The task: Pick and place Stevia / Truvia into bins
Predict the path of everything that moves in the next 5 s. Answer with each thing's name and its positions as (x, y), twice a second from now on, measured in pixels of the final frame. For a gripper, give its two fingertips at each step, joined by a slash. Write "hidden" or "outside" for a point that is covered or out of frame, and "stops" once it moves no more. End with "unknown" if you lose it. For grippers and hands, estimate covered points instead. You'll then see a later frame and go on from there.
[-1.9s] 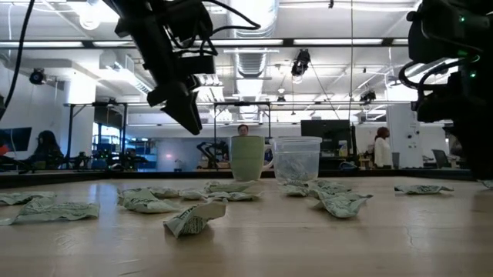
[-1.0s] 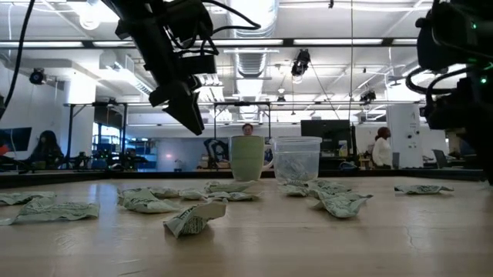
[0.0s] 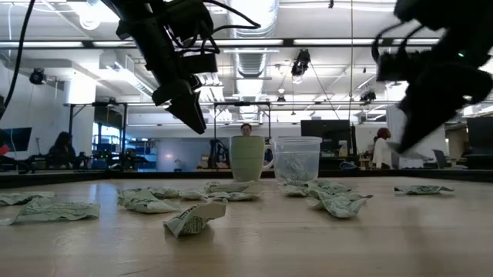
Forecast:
green sweetener packet: (408, 152) (359, 131) (309, 110) (297, 162) (297, 169) stops
green sweetener packet: (218, 185) (218, 185) (218, 185) (218, 185) (218, 185) (218, 185) (218, 185) (217, 186) (223, 179) (238, 162) (265, 131)
robot's left gripper: (203, 128)/(201, 132) (203, 128)/(201, 132) (201, 135)/(200, 139) (201, 136)/(200, 139) (212, 144)/(205, 145) (221, 172)/(212, 176) (215, 180)/(209, 183) (210, 184)/(207, 185) (210, 185)/(207, 186) (228, 166)/(228, 166) (271, 110)/(271, 110)
robot's right gripper: (398, 152)/(398, 152) (319, 93)/(319, 93) (306, 110)/(306, 110) (296, 132)/(297, 132) (302, 116)/(302, 115) (310, 99)/(309, 100) (311, 101)/(310, 101) (313, 102)/(312, 103) (313, 102)/(312, 103) (314, 103)/(313, 103) (334, 119)/(334, 120)

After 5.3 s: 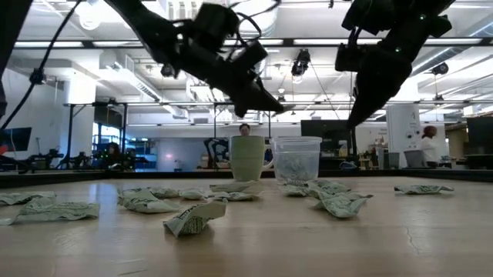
green sweetener packet: (283, 110) (291, 136) (294, 165) stops
green sweetener packet: (423, 189) (423, 189) (423, 189) (423, 189) (421, 188) (419, 188) (402, 177) (338, 130) (302, 105) (299, 128) (296, 150)
robot's left gripper: (281, 109)/(281, 109) (290, 129)/(291, 130) (278, 122)/(280, 128) (233, 101)/(230, 103) (197, 120)/(193, 122) (195, 119)/(191, 121) (195, 119)/(191, 121) (194, 120)/(190, 122) (191, 125)/(187, 127) stops
robot's right gripper: (349, 127)/(349, 128) (357, 129)/(356, 129) (372, 138)/(371, 139) (403, 149)/(400, 150) (411, 190)/(408, 190) (409, 194)/(408, 194) (396, 181)/(396, 181) (312, 109)/(312, 109) (300, 104)/(300, 104) (294, 116)/(294, 116) (290, 119)/(290, 118)

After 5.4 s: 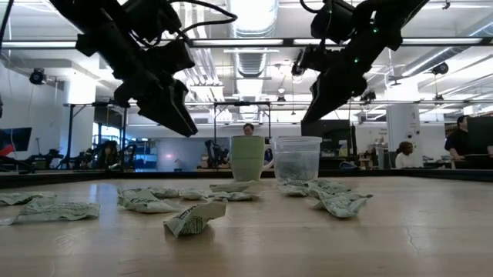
green sweetener packet: (328, 186) (328, 186) (328, 186) (330, 186) (332, 184) (325, 163) (312, 129) (304, 143) (297, 168) stops
robot's left gripper: (194, 132)/(190, 134) (196, 143)/(192, 146) (196, 143)/(192, 146) (196, 143)/(191, 145) (196, 143)/(191, 145) (197, 143)/(192, 145) (197, 143)/(192, 145) (199, 141)/(194, 143) (200, 140)/(195, 142) (214, 158)/(201, 159) (230, 191)/(220, 193)
robot's right gripper: (306, 124)/(304, 124) (325, 132)/(321, 134) (329, 169)/(326, 168) (332, 185)/(330, 184) (340, 193)/(339, 192) (344, 181)/(344, 181) (318, 120)/(318, 120) (304, 114)/(304, 114) (297, 119)/(298, 118) (299, 116)/(299, 113) (312, 96)/(311, 95)

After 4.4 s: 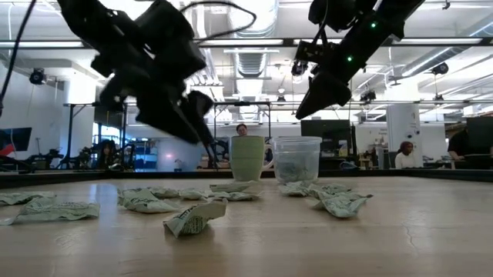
green sweetener packet: (233, 187) (233, 186) (236, 183) (259, 155) (287, 123) (290, 125) (293, 134) (295, 162) stops
robot's left gripper: (210, 145)/(198, 144) (231, 187)/(220, 190) (226, 191)/(222, 192) (257, 161)/(256, 161) (289, 107)/(289, 108) (281, 119)/(282, 119) (290, 126)/(291, 129) (278, 108)/(279, 115) (207, 116)/(203, 119) (175, 131)/(169, 134) (178, 128)/(172, 131)
robot's right gripper: (298, 117)/(298, 114) (309, 101)/(308, 99) (325, 90)/(324, 89) (354, 111)/(353, 112) (349, 157)/(346, 156) (338, 139)/(336, 138) (341, 134)/(338, 134) (327, 126)/(325, 126) (308, 148)/(305, 147) (298, 173)/(295, 171) (304, 179)/(298, 174)

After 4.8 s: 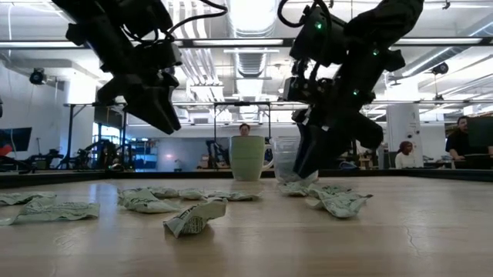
green sweetener packet: (299, 185) (299, 185) (299, 185) (301, 179) (299, 157) (291, 136) (291, 129) (295, 139) (297, 154) (297, 158) (297, 158)
robot's left gripper: (178, 128)/(172, 131) (177, 129)/(171, 132) (178, 129)/(172, 132) (178, 128)/(172, 132) (180, 127)/(174, 131) (180, 127)/(174, 131) (180, 127)/(174, 130) (181, 126)/(175, 130) (181, 128)/(175, 131) (162, 139)/(149, 137) (168, 141)/(150, 139)
robot's right gripper: (301, 176)/(296, 172) (304, 182)/(299, 177) (306, 188)/(302, 184) (306, 180)/(305, 179) (297, 151)/(297, 151) (290, 136)/(290, 135) (290, 123)/(290, 122) (296, 137)/(296, 136) (301, 128)/(301, 122) (324, 84)/(323, 82) (346, 82)/(344, 81)

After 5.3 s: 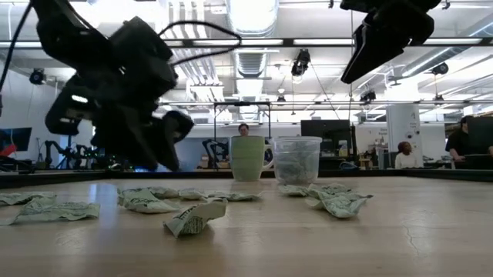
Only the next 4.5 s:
green sweetener packet: (159, 193) (163, 192) (179, 179) (229, 124) (256, 77) (270, 98) (285, 119) (294, 139) (294, 151) (294, 153)
robot's left gripper: (174, 171)/(156, 171) (170, 194)/(156, 195) (181, 184)/(179, 185) (240, 117)/(240, 119) (254, 75)/(254, 76) (268, 83)/(268, 83) (294, 126)/(294, 127) (293, 132)/(294, 133) (285, 113)/(285, 117) (221, 92)/(211, 91)
robot's right gripper: (347, 82)/(344, 81) (347, 82)/(344, 81) (347, 82)/(344, 81) (345, 81)/(342, 80) (345, 81)/(342, 80) (345, 81)/(342, 80) (346, 82)/(343, 81) (346, 82)/(343, 81) (344, 84)/(341, 83) (337, 100)/(333, 97)

